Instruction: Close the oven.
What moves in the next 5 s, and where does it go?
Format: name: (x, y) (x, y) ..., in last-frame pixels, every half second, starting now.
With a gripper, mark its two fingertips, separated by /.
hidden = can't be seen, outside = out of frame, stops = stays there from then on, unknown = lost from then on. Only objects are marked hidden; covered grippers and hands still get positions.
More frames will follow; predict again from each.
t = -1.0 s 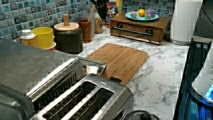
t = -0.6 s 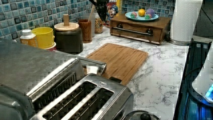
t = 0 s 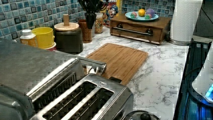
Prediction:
toaster oven door: (76, 64) (76, 64) (76, 64) (76, 64) (76, 64) (76, 64) (76, 64) (76, 64) (75, 63) (73, 61) (71, 58)
black robot gripper: (90, 29)/(92, 26) (87, 36)/(89, 33) (85, 42)/(87, 39) (82, 53)/(84, 50) (84, 60)/(86, 58) (86, 61)/(88, 59) (85, 62)/(87, 60) (81, 61)/(83, 59) (79, 59)/(81, 57) (77, 54)/(79, 52) (74, 49)/(76, 47)

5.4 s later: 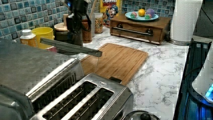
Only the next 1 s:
toaster oven door: (69, 56) (61, 55) (54, 53)
black robot gripper: (72, 45)/(74, 42) (62, 46)/(64, 44) (52, 47)/(54, 45)

